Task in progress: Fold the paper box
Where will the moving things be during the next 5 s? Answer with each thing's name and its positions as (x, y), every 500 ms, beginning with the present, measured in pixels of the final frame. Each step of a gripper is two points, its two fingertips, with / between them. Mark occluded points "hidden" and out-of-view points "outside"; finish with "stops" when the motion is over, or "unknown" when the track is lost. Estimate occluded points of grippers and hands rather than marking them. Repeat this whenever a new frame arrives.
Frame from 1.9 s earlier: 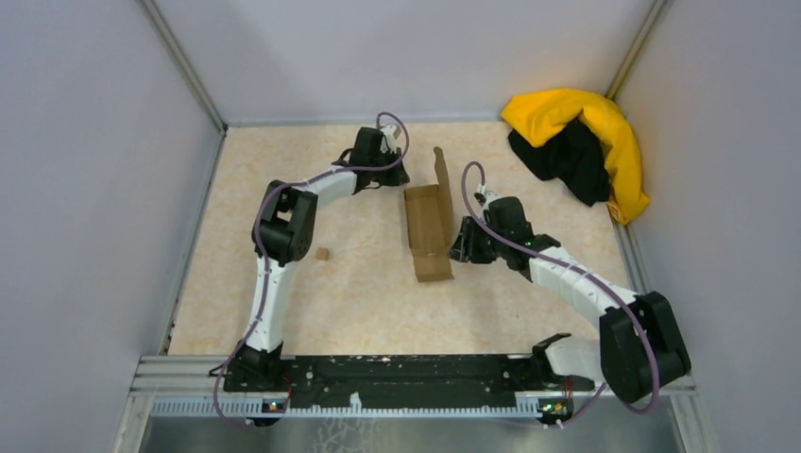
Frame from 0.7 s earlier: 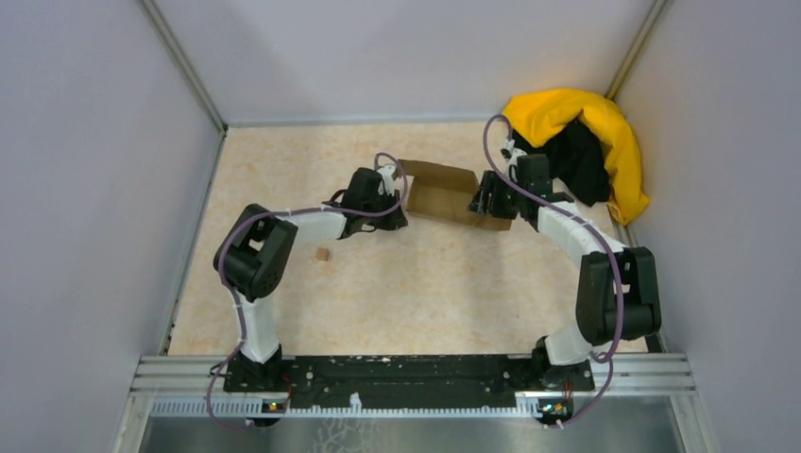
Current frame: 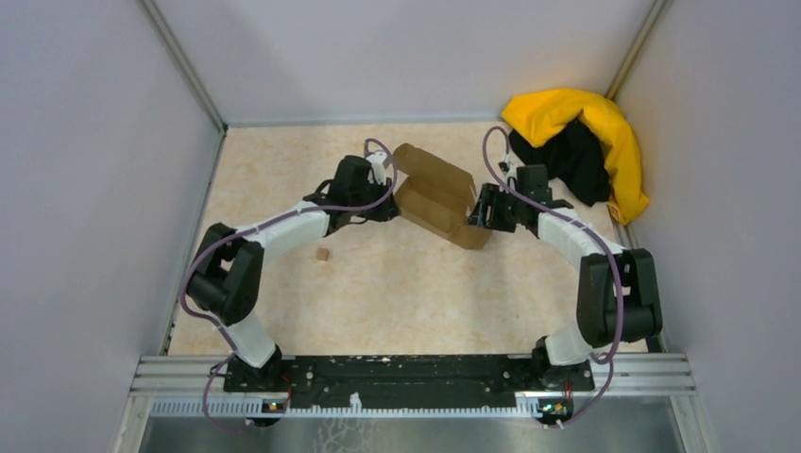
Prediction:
brown cardboard box: (438, 196) (438, 196) (438, 196) (438, 196) (440, 196) (443, 200) (447, 206) (450, 208) stops
robot's left gripper: (397, 211)/(400, 211) (383, 171)/(385, 171) (373, 170)/(375, 170) (391, 165)/(393, 165) (404, 173)/(406, 173) (402, 197)/(404, 196) (409, 205)/(411, 205) stops
robot's right gripper: (467, 222)/(484, 224) (481, 208)/(497, 211) (498, 231)/(508, 235) (495, 239)/(503, 242) (491, 229)/(499, 232) (489, 217)/(497, 220) (485, 216)/(492, 218) (490, 215)/(500, 219) (505, 223)/(516, 228) (507, 230)/(517, 235) (516, 207)/(526, 213)

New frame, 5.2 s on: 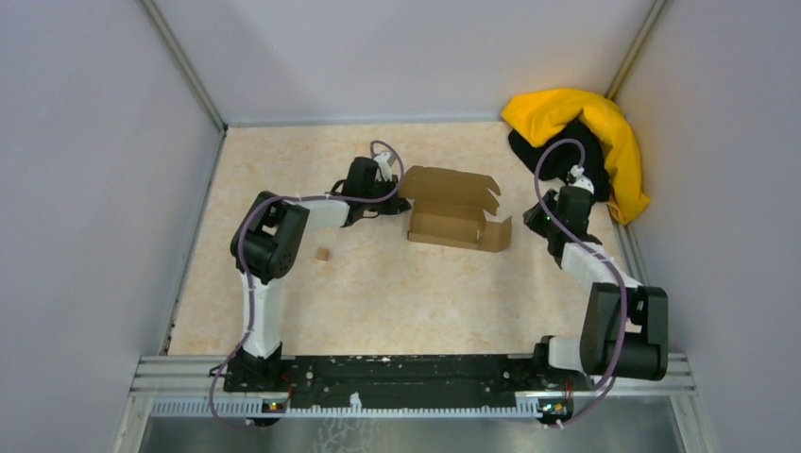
robot's right gripper: (526, 214)/(530, 216) (511, 227)/(514, 229) (498, 207)/(502, 209) (487, 213)/(491, 214) (486, 210)/(493, 214) (508, 199)/(519, 204) (495, 214)/(509, 212) (497, 222)/(512, 220) (496, 226)/(510, 224) (490, 232)/(499, 231) (483, 229)/(491, 228)

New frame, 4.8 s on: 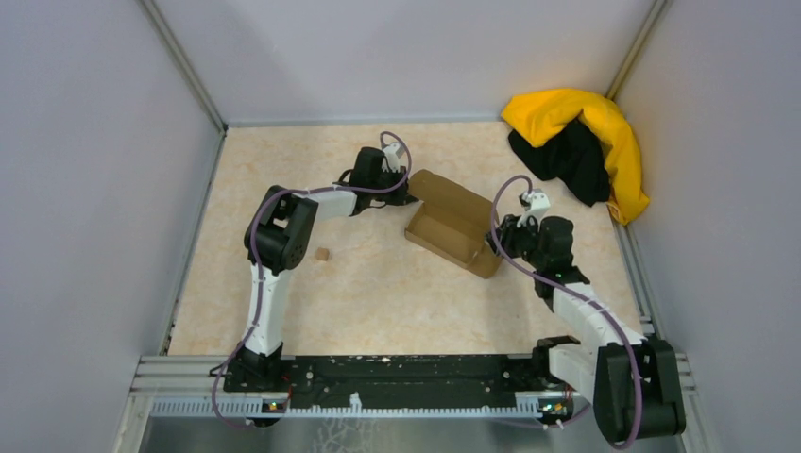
brown cardboard box: (456, 223) (454, 222) (453, 222) (444, 221) (429, 223) (418, 226) (423, 225) (432, 221) (439, 221) (440, 227) (442, 234)
robot's left gripper: (415, 197)/(416, 197) (414, 197)/(416, 197) (415, 195)/(417, 195) (416, 191)/(418, 191) (416, 188)/(418, 189) (417, 189)/(419, 189) (417, 189)/(419, 189) (412, 194)/(414, 194) (408, 198)/(410, 198) (398, 214)/(400, 214) (396, 230)/(399, 230)
robot's right gripper: (485, 233)/(493, 232) (485, 219)/(489, 218) (487, 224)/(490, 223) (482, 228)/(484, 228) (459, 239)/(460, 238) (444, 246)/(444, 245) (447, 240)/(450, 237) (455, 214)/(477, 204) (493, 206)/(521, 209) (495, 261)/(513, 268) (498, 272)/(506, 277)

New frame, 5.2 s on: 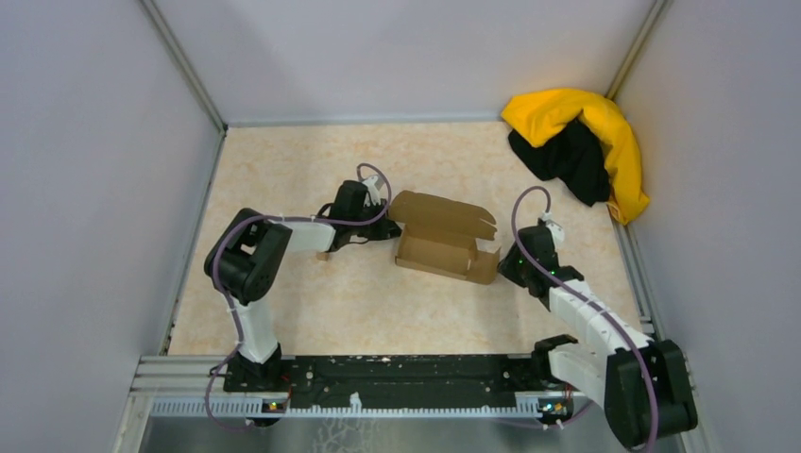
robot's right gripper: (500, 265)/(508, 270) (492, 254)/(500, 258) (485, 246)/(492, 250) (483, 247)/(490, 251) (504, 253)/(509, 256) (506, 258)/(514, 262) (498, 261)/(507, 265) (495, 266)/(496, 266) (494, 256)/(494, 257) (480, 247)/(481, 247) (474, 243)/(479, 244)

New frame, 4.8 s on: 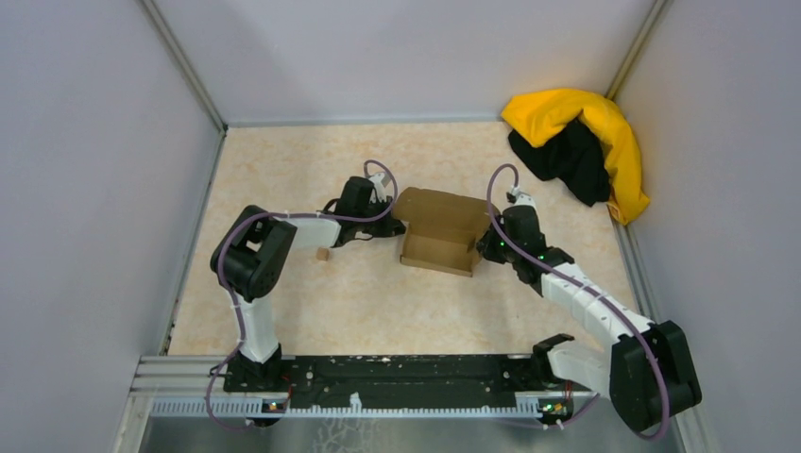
robot's right gripper: (477, 244)/(478, 245) (475, 243)/(480, 244) (473, 237)/(481, 239) (479, 232)/(487, 234) (519, 239)/(525, 243) (519, 273)/(524, 277) (510, 262)/(515, 265) (505, 252)/(510, 255) (500, 245)/(505, 248) (489, 239)/(493, 241) (484, 238)/(489, 240)

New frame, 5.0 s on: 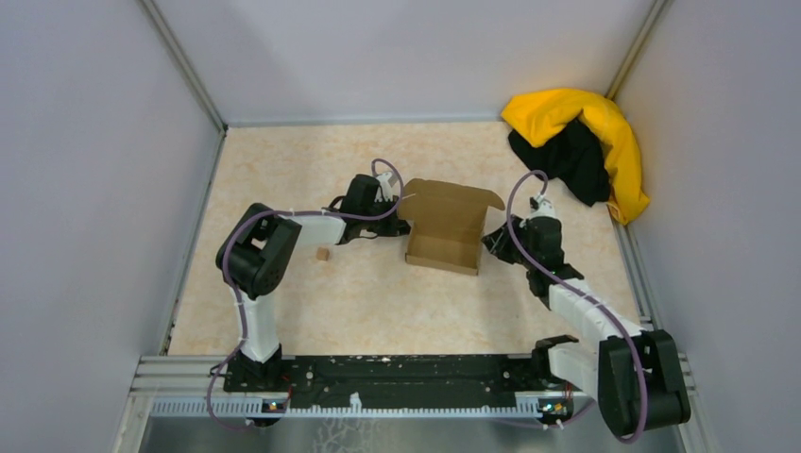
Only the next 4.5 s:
brown cardboard box: (448, 225) (447, 220) (441, 225) (438, 234) (427, 238) (422, 244) stops
robot's left gripper: (409, 231)/(411, 231) (409, 230)/(411, 230) (396, 238)/(402, 238) (389, 247)/(397, 249) (368, 239)/(379, 240) (344, 230)/(361, 229) (376, 193)/(393, 201) (411, 208)/(425, 223) (415, 208)/(425, 217) (412, 207)/(421, 214)

